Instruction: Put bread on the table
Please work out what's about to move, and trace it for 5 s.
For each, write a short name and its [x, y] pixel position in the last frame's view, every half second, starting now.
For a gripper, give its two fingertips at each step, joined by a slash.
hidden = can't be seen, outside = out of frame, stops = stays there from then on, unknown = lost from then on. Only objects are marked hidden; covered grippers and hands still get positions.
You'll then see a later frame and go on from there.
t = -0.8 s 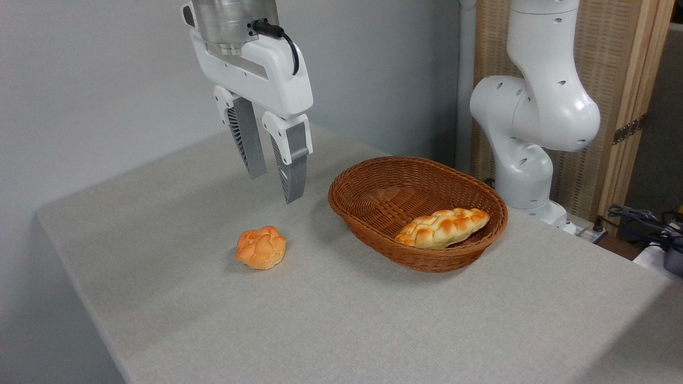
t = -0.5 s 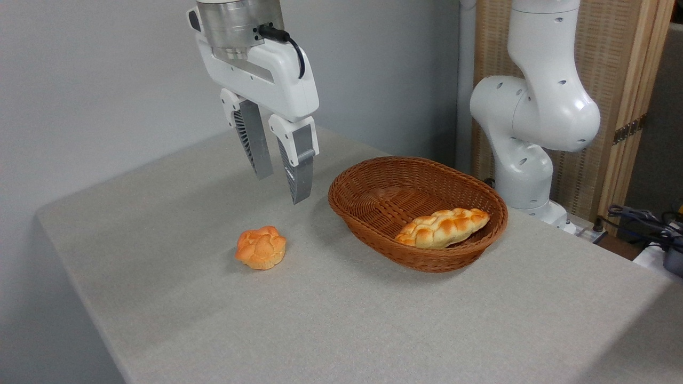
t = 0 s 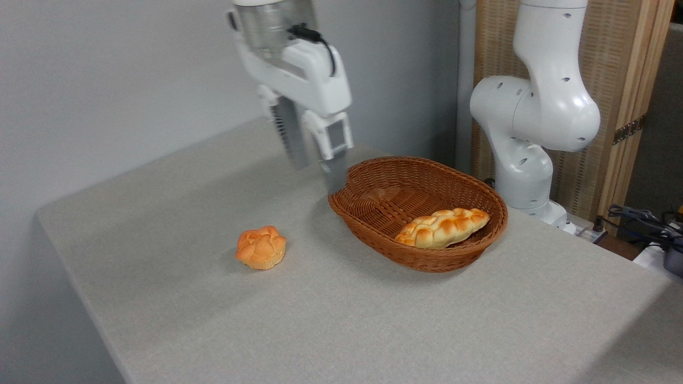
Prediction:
long braided bread loaf: [442, 229] [442, 229] [440, 230] [442, 231] [443, 228] [400, 258] [357, 288] [323, 312] stops
robot gripper: [301, 169]/[335, 194] [414, 193]/[449, 214] [433, 220]/[468, 240] [438, 227]/[460, 243] [433, 222]/[449, 235] [394, 247]/[409, 260] [354, 272]/[369, 286] [313, 275]/[331, 291] [267, 188]/[302, 216] [259, 175]/[296, 203] [259, 179]/[297, 207]

